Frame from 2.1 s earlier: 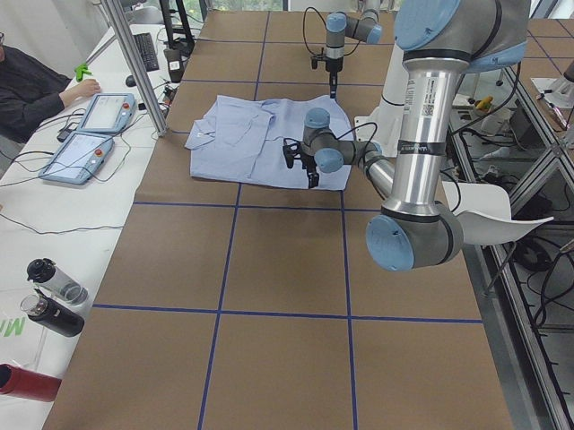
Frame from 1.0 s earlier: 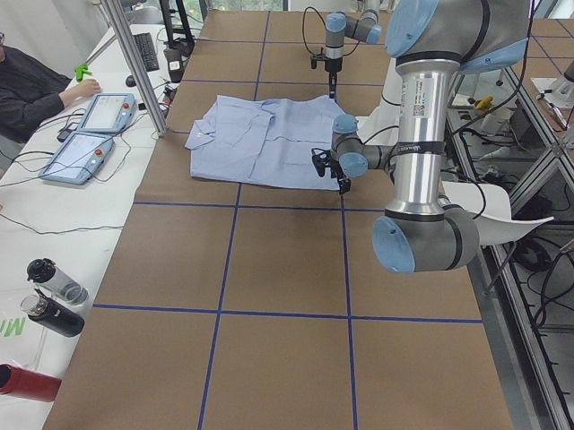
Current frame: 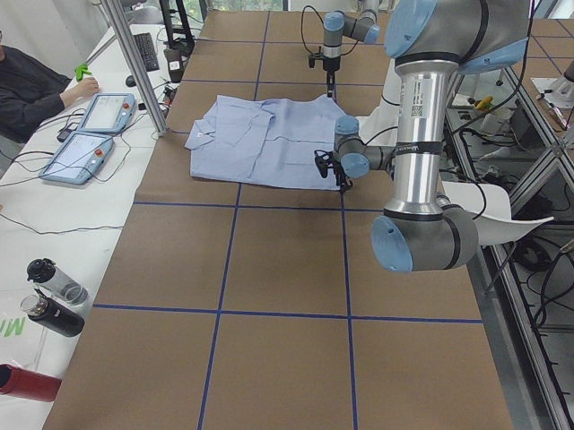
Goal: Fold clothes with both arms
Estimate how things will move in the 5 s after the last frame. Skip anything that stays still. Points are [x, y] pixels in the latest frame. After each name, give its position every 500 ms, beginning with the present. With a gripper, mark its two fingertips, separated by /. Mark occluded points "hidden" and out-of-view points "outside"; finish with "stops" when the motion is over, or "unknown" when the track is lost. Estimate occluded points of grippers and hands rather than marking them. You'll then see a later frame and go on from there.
robot's left gripper: [343, 193]/[339, 185] [340, 187]/[340, 187] [343, 172]/[343, 172] [347, 157]/[347, 157] [350, 155]/[350, 155] [349, 158]/[349, 158] [345, 159]/[345, 159] [342, 162]/[342, 162] stops
robot's right gripper: [330, 98]/[330, 98] [329, 97]/[329, 97] [329, 90]/[329, 90] [335, 79]/[335, 79] [336, 76]/[336, 76] [333, 76]/[333, 76] [330, 77]/[330, 77] [329, 78]/[329, 77] stops

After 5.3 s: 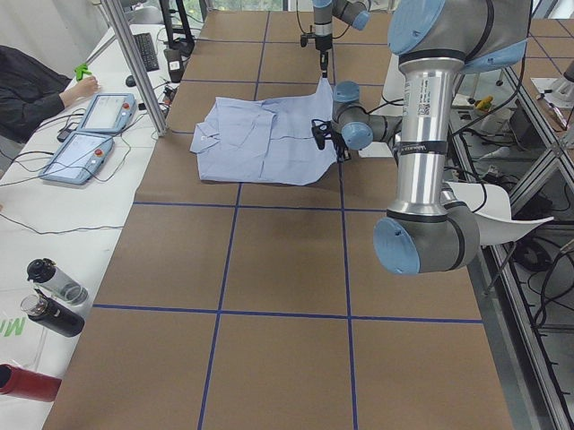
light blue shirt: [269, 138] [264, 138] [259, 139] [252, 138] [244, 137] [241, 137] stops
robot's left gripper: [340, 162]/[339, 162] [336, 156]/[336, 155] [316, 151]/[316, 151] [282, 149]/[281, 149] [248, 147]/[248, 147] [231, 143]/[231, 143] [219, 152]/[219, 152] [208, 158]/[208, 158] [204, 169]/[204, 169] [204, 168]/[204, 168] [203, 169]/[203, 162]
robot's right gripper: [325, 78]/[325, 78] [320, 78]/[320, 78] [309, 74]/[309, 74] [290, 67]/[290, 67] [270, 64]/[270, 64] [255, 63]/[255, 63] [242, 71]/[242, 71] [233, 79]/[233, 79] [233, 83]/[233, 82] stops

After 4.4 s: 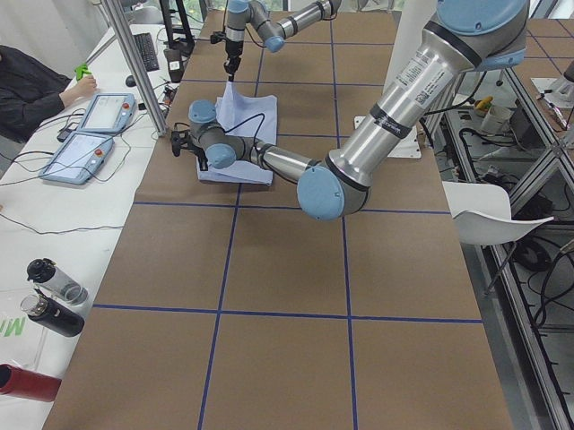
light blue shirt: [237, 139] [237, 140] [238, 141] [238, 141] [238, 141] [238, 141] [239, 139] [246, 135] [277, 115] [303, 106] [308, 106]
robot's left gripper: [204, 168]/[204, 168] [203, 168]/[203, 164] [203, 171]/[203, 153] [207, 166]/[206, 146] [208, 165]/[207, 144] [208, 165]/[207, 144] [206, 165]/[206, 144] [204, 164]/[204, 143] [206, 159]/[205, 138] [210, 155]/[209, 134] [218, 152]/[217, 131]
robot's right gripper: [232, 83]/[232, 83] [230, 83]/[230, 83] [230, 84]/[236, 79] [254, 90]/[259, 84] [268, 99]/[272, 92] [271, 102]/[275, 95] [273, 101]/[274, 100] [284, 93]/[284, 93] [316, 73]/[316, 73] [354, 74]/[354, 73] [356, 75]/[357, 73]

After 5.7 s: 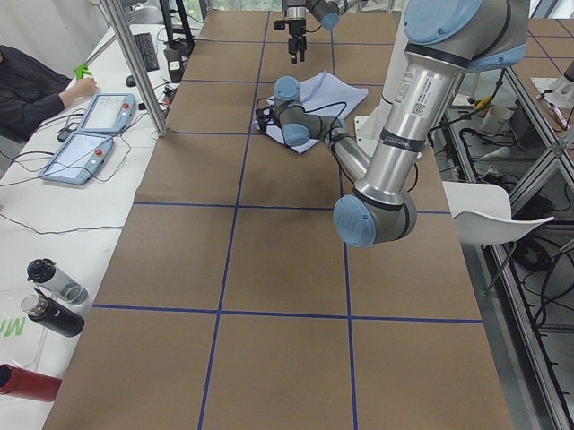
light blue shirt: [311, 108] [311, 108] [311, 108] [311, 109] [310, 109] [310, 110] [300, 117] [288, 123] [275, 127] [267, 130] [265, 131]
robot's left gripper: [285, 146]/[280, 126] [307, 153]/[299, 136] [304, 157]/[297, 142] [302, 154]/[298, 145] [302, 153]/[298, 145] [296, 149]/[296, 149] [267, 151]/[267, 151] [233, 147]/[233, 147] [213, 142]/[213, 142] [206, 140]/[206, 140] [208, 146]/[207, 134]
robot's right gripper: [296, 66]/[303, 63] [280, 57]/[287, 56] [279, 56]/[286, 55] [279, 57]/[286, 56] [278, 57]/[285, 56] [277, 56]/[283, 55] [275, 55]/[281, 54] stops

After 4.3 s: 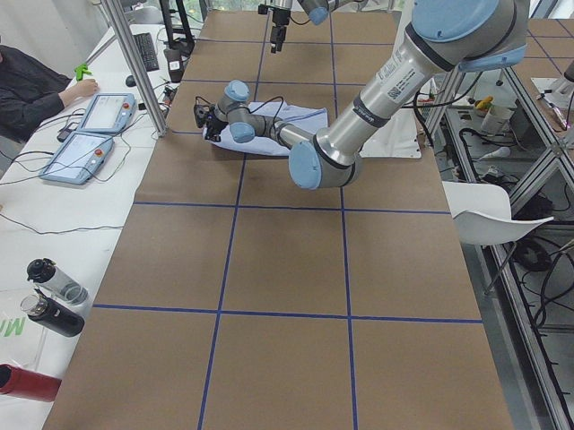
robot's left gripper: [208, 140]/[208, 139] [206, 143]/[205, 137] [212, 150]/[211, 132] [221, 162]/[220, 143] [236, 157]/[236, 138] [247, 150]/[247, 130] [248, 150]/[249, 130] [249, 151]/[249, 131] [251, 151]/[251, 131] stops
robot's right gripper: [273, 55]/[279, 53] [273, 56]/[278, 54] [272, 67]/[275, 62] [274, 81]/[275, 73] [274, 100]/[273, 88] [270, 113]/[269, 100] [269, 121]/[267, 107] [271, 124]/[269, 109] [272, 124]/[269, 109] [270, 116]/[268, 101] [272, 105]/[269, 90]

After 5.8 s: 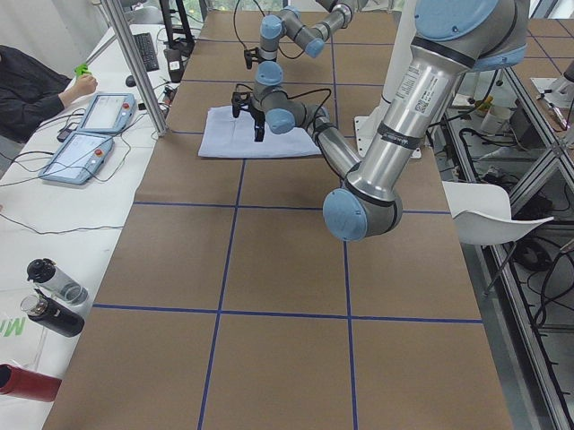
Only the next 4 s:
robot's left gripper: [257, 141]/[257, 121] [282, 135]/[279, 115] [319, 140]/[312, 122] [325, 152]/[319, 136] [325, 156]/[319, 142] [328, 156]/[322, 143] [328, 155]/[323, 144] [326, 149]/[325, 148] [326, 145]/[326, 144]
robot's right gripper: [267, 92]/[264, 78] [282, 82]/[279, 71] [293, 77]/[292, 68] [297, 79]/[296, 69] [297, 79]/[296, 69] [297, 79]/[296, 69] [297, 79]/[296, 69] [298, 78]/[296, 69] [305, 86]/[308, 77]

